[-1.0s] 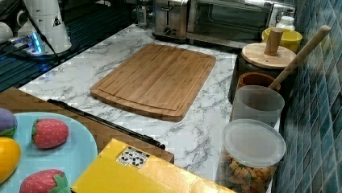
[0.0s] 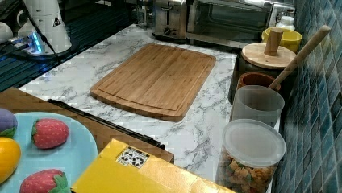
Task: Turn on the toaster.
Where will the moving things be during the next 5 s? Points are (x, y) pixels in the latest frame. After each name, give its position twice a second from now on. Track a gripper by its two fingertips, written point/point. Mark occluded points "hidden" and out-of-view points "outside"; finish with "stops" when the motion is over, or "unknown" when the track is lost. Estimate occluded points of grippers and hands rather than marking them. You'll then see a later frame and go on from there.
black toaster lever: (167, 9) (167, 9) (167, 9) (167, 9) (167, 9) (167, 9) (167, 9) (167, 13) (167, 20) stops
robot gripper: outside outside outside outside outside outside (164, 7)/(168, 7) (164, 11)/(169, 11) (165, 17)/(169, 18) stops

